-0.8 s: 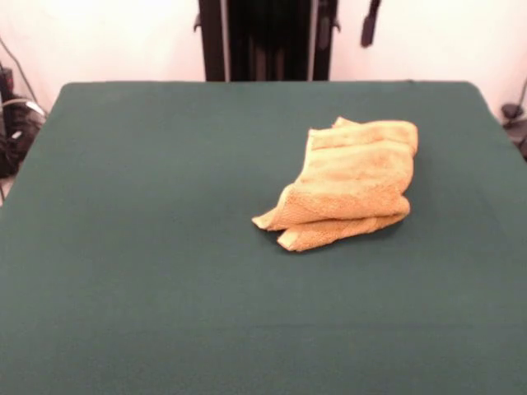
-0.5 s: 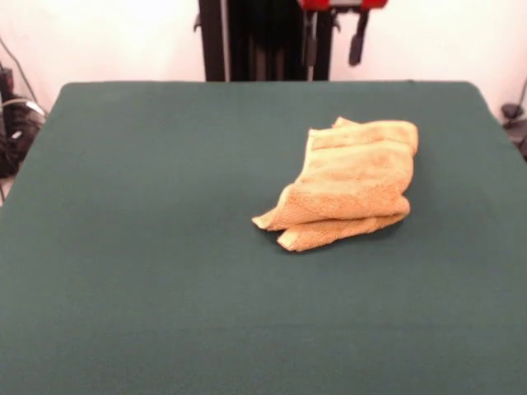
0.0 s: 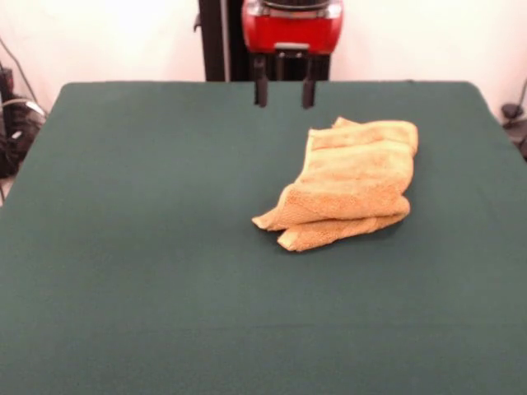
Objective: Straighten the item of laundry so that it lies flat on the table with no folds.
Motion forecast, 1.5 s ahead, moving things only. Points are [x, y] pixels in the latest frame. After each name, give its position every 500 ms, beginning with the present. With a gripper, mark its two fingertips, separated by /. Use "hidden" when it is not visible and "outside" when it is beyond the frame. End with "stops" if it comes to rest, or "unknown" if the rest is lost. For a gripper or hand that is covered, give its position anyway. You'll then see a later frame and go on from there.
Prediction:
gripper: [306, 105]/[272, 104] [251, 122]/[217, 120] [239, 158]/[205, 158] [256, 180]/[222, 184]

